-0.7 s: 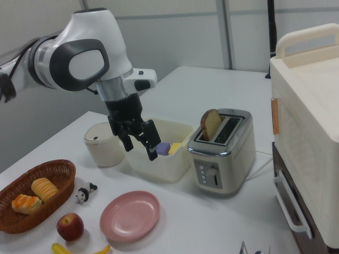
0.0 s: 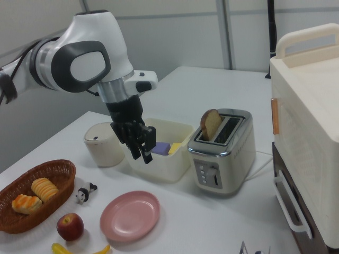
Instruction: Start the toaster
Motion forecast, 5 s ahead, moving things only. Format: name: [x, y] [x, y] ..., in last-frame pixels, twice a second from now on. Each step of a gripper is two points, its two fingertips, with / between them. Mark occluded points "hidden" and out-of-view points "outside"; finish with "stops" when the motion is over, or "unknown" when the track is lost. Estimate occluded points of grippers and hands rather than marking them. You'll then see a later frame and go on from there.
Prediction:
toaster lever: [211, 172] [211, 172] [211, 172] [212, 173] [212, 177] [213, 183] [213, 181] [212, 175] stops
slice of bread: [211, 126] [211, 126] [211, 126] [211, 127] [212, 129] [213, 134] [213, 133] [212, 129] stops
gripper: [150, 161]/[138, 157] [149, 161]/[149, 161] [182, 163]/[182, 163] [204, 167]/[204, 167] [210, 176]/[210, 176] [212, 184]/[211, 184] [214, 180]/[214, 180] [204, 171]/[203, 171] [180, 166]/[180, 166] [149, 157]/[147, 157] [153, 157]/[134, 153]

